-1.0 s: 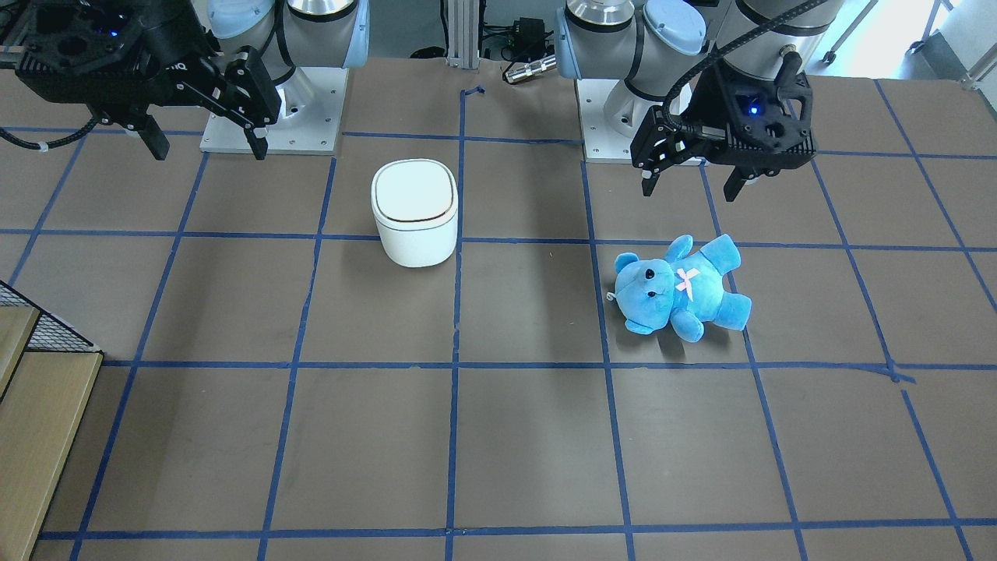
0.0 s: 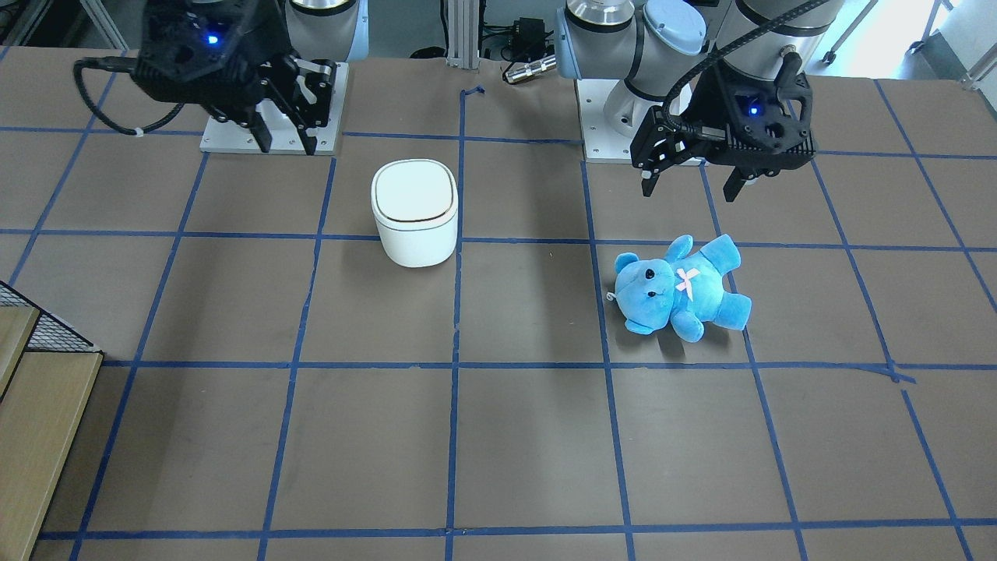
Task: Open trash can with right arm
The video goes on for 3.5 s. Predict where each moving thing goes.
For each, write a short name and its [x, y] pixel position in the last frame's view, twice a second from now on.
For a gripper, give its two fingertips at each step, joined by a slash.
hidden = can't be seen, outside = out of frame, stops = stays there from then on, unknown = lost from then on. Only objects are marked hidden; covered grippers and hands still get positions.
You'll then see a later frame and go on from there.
white trash can lid: [414, 189] [414, 189] [414, 189] [418, 185] [426, 177] [433, 170] stops
left gripper: [266, 151]/[312, 153] [313, 171]/[344, 172] [361, 190]/[377, 190] [372, 192]/[396, 192] [351, 178]/[403, 178] [328, 165]/[408, 165] [268, 169]/[355, 169] [231, 171]/[322, 171]

